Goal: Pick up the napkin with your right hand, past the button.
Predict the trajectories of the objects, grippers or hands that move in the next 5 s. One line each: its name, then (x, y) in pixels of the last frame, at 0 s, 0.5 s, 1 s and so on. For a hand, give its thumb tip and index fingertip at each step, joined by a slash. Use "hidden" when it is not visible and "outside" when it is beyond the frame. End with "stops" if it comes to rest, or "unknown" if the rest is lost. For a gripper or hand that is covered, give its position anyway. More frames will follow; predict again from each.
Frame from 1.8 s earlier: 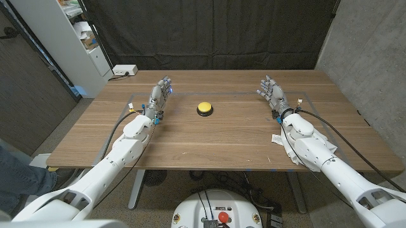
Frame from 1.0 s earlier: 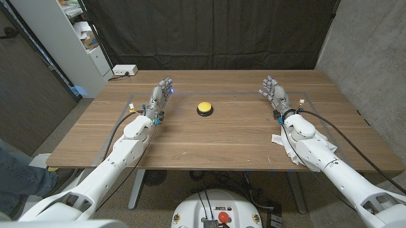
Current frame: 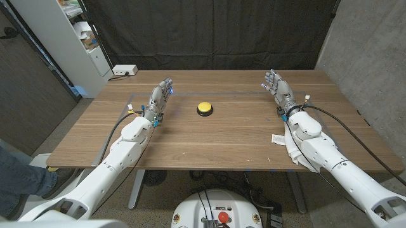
right robot hand: (261, 84)/(272, 70) (262, 82)/(273, 67) (263, 79)/(275, 65) (266, 77)/(277, 62) (270, 76)/(281, 61) (276, 75)/(286, 62) (279, 76)/(288, 63) (281, 77)/(289, 64) (284, 77)/(290, 65) (285, 78)/(291, 65) (288, 80)/(293, 67)

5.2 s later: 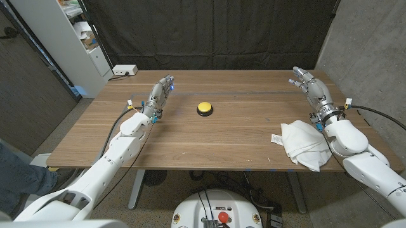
right robot hand: (289, 80)/(294, 68) (292, 82)/(297, 69) (296, 83)/(300, 71) (299, 84)/(303, 72) (302, 86)/(305, 74) (304, 87)/(308, 75) (307, 88)/(310, 76) (310, 89)/(313, 77) (311, 90)/(313, 78) (309, 93)/(310, 80) (306, 98)/(308, 83)

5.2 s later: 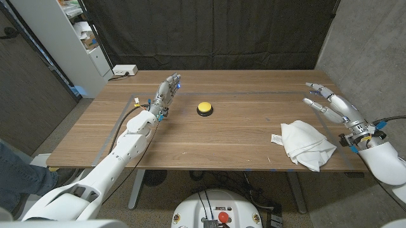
right robot hand: (304, 100)/(306, 84) (301, 103)/(303, 87) (298, 108)/(300, 90) (296, 113)/(298, 95) (293, 117)/(295, 99) (291, 121)/(293, 103) (289, 126)/(291, 107) (288, 129)/(290, 110) (289, 132)/(291, 113) (290, 135)/(291, 116) (291, 137)/(292, 119)

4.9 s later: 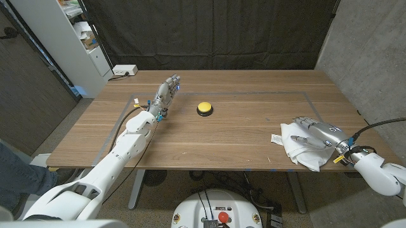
white cloth napkin: (306, 145) (305, 145) (305, 146) (307, 145) (308, 144) (307, 144) (306, 142) (308, 138) (311, 134) (310, 131) (311, 126)
right robot hand: (291, 137)/(292, 118) (292, 140)/(292, 122) (292, 142)/(292, 125) (294, 140)/(292, 125) (295, 136)/(293, 126) (295, 133)/(292, 126) (295, 128)/(291, 123) (297, 123)/(293, 117) (300, 117)/(296, 113) (300, 113)/(296, 108) (300, 107)/(297, 102)

